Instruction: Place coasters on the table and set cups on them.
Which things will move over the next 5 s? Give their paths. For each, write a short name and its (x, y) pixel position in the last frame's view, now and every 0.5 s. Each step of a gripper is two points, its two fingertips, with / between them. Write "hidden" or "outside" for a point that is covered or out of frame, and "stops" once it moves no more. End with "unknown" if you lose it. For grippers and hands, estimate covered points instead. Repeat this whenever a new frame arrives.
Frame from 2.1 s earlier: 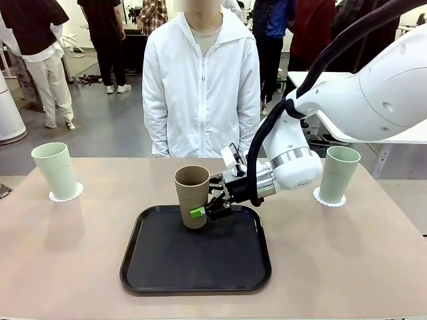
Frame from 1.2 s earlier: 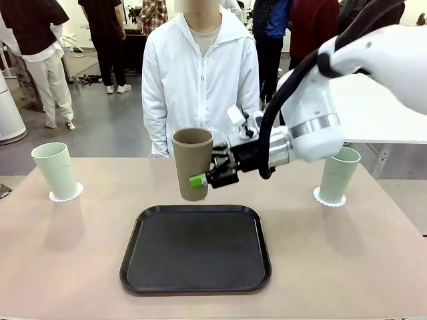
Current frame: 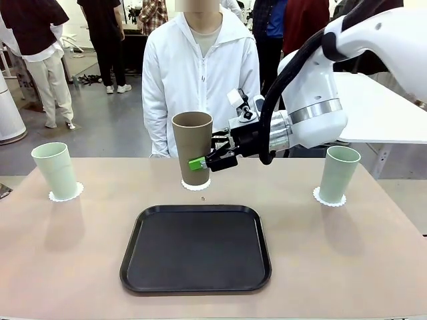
brown cup: (193, 147) (193, 133) (191, 126) (192, 129) (193, 137) (195, 149) (195, 155) (194, 156) (194, 158) stops
robot's right gripper: (191, 150)/(190, 165) (193, 136)/(190, 148) (190, 128)/(187, 139) (190, 129)/(187, 140) (194, 142)/(194, 153) (193, 156)/(195, 166) (193, 157)/(194, 167) (191, 158)/(192, 168) (191, 160)/(192, 170) stops

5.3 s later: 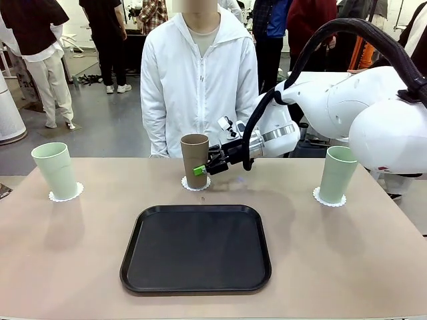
robot's right gripper: (193, 161)/(195, 172) (194, 163)/(197, 174) (197, 165)/(199, 176) (206, 165)/(206, 175) (214, 162)/(213, 173) (241, 153)/(232, 163) (265, 148)/(244, 153) (286, 154)/(256, 162) (287, 157)/(256, 165) (301, 159)/(276, 150) (359, 148)/(360, 119)

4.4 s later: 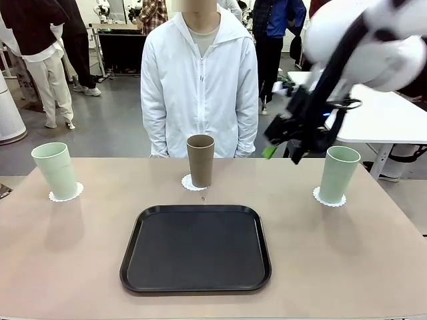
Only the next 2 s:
robot's right gripper: (292, 162)/(265, 158) (350, 144)/(347, 117) (366, 165)/(374, 136) stops

